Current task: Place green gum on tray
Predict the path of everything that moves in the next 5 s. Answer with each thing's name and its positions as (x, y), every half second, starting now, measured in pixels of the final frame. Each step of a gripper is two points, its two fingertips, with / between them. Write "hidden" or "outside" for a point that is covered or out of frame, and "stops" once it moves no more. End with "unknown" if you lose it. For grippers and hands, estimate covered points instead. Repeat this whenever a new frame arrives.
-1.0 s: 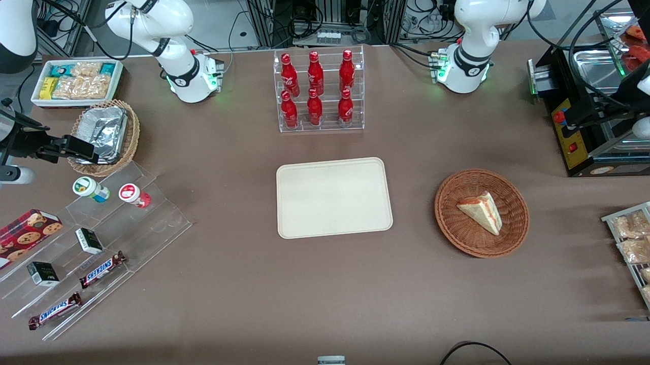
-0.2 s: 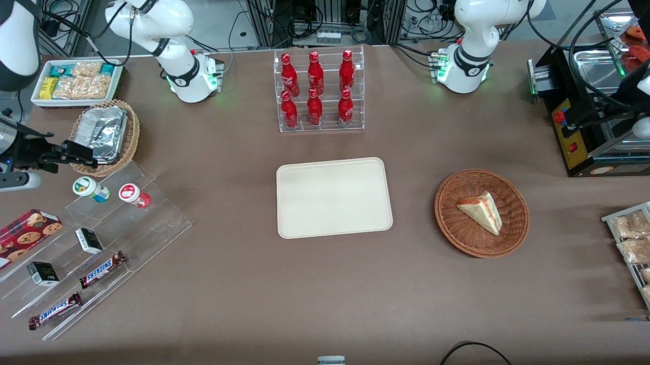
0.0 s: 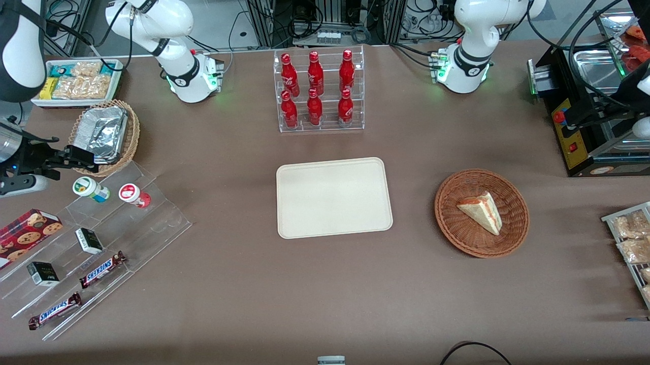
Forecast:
green gum bottle: (90, 190) (90, 190) (90, 190) (90, 190) (90, 190) (90, 190) (90, 190) (96, 187) (105, 182) (152, 173) (222, 167)
gripper: (61, 177)/(97, 170) (61, 187)/(94, 173) (54, 191)/(86, 174) (64, 196)/(94, 178) (66, 197)/(95, 180) (70, 197)/(99, 180) (78, 195)/(96, 185) (74, 195)/(92, 184) (84, 186)/(103, 174) (135, 176)/(155, 166) (210, 164)/(230, 159)

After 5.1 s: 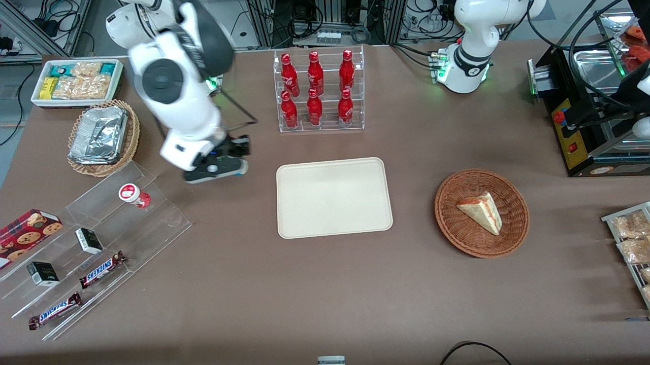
green gum bottle: (236, 166) hidden (330, 178) stops
gripper: (222, 165)/(242, 160) (284, 170)/(303, 168) (318, 175)/(335, 174) (325, 179)/(342, 178) (326, 181)/(342, 180) (326, 182)/(343, 181) (321, 183)/(348, 182) (265, 171)/(297, 170) (173, 150)/(209, 147) (86, 154)/(124, 151) (61, 159)/(97, 159)

